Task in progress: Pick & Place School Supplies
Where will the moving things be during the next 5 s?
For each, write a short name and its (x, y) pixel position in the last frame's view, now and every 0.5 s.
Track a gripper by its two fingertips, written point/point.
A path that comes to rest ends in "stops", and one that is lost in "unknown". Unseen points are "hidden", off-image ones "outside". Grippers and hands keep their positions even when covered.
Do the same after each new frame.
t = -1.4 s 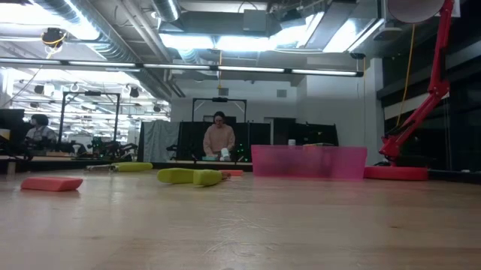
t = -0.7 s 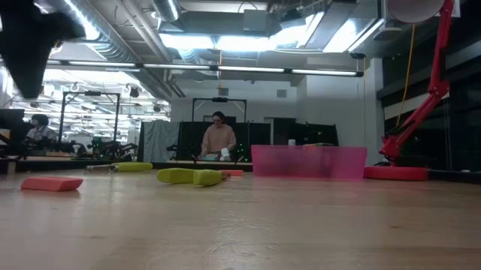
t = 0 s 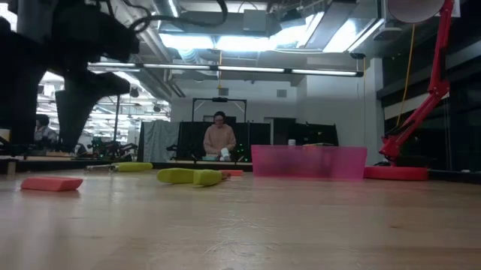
pink eraser: (52, 184) (40, 173) (29, 162) (20, 154) hidden hidden hidden hidden hidden hidden hidden
robot's left gripper: (66, 147)/(24, 144) (71, 184)/(38, 188) (58, 188)/(48, 190) (2, 150)/outside outside outside outside (54, 48)/(28, 2) (124, 33)/outside outside outside

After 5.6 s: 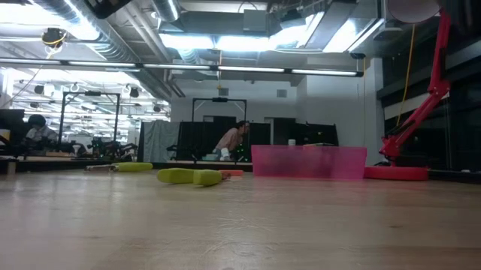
pink eraser: hidden hidden hidden hidden hidden hidden hidden hidden (367, 251) (274, 235) (243, 229)
robot's right gripper: outside outside outside outside (317, 118)/(317, 119) outside outside outside outside (245, 162)/(245, 162) (238, 65)/(238, 65)

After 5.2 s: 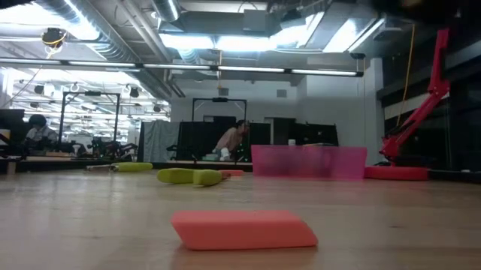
pink eraser: (243, 229) (243, 229) (243, 229) (213, 220) (167, 205) (167, 205) (167, 205) (167, 205) (167, 204) (160, 198) (125, 191)
robot's left gripper: outside outside outside outside outside (34, 10)/outside (137, 117)/(104, 91) (189, 166)/(175, 162) (181, 204)/(169, 215) (166, 213)/(162, 216) (105, 176)/(94, 174)
robot's right gripper: outside outside (329, 163)/(329, 163) (277, 209)/(277, 209) (150, 142)/(150, 142) (287, 68)/(288, 71) outside outside outside outside outside

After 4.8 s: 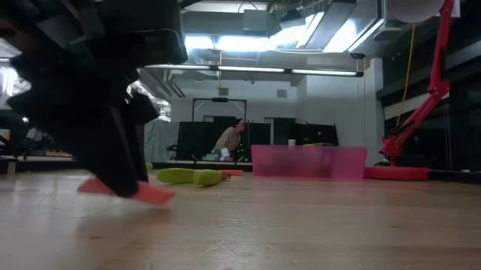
pink eraser: (230, 173) (230, 173) (230, 173) (230, 173) (230, 173) (230, 173) (230, 173) (230, 173) (230, 173) (230, 173) (176, 158)
robot's left gripper: (140, 195)/(132, 195) outside outside outside outside (153, 98)/(161, 90) (200, 117)/(201, 113) (228, 151)/(231, 150) (231, 174)/(235, 176) (226, 180)/(228, 181) (182, 163)/(181, 161)

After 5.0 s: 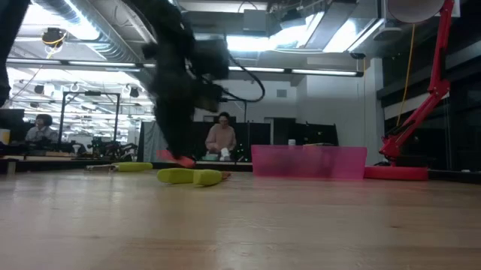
pink eraser: (176, 158) (23, 83) hidden hidden hidden hidden hidden hidden hidden hidden hidden
metal tool with yellow-green handle: (123, 167) (123, 167) (123, 167) (123, 167) (123, 167) (123, 167) (123, 167) (123, 167) (125, 166) (131, 164) (160, 114)
robot's left gripper: (182, 163)/(181, 161) (40, 96)/(33, 88) outside outside outside (97, 51)/(105, 30) (151, 109)/(160, 101) (128, 139)/(137, 139) (123, 161)/(132, 164) (125, 172)/(130, 174) (158, 148)/(160, 147)

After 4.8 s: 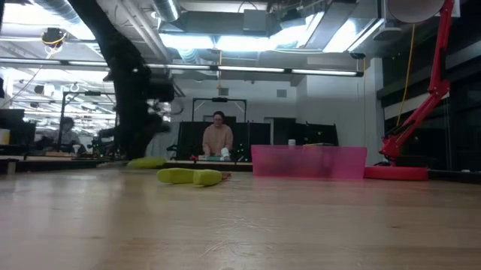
metal tool with yellow-green handle: (135, 164) (198, 40) hidden hidden hidden hidden hidden hidden hidden hidden hidden
robot's left gripper: (134, 169)/(137, 169) (207, 73)/(208, 70) outside outside outside outside outside outside outside outside outside

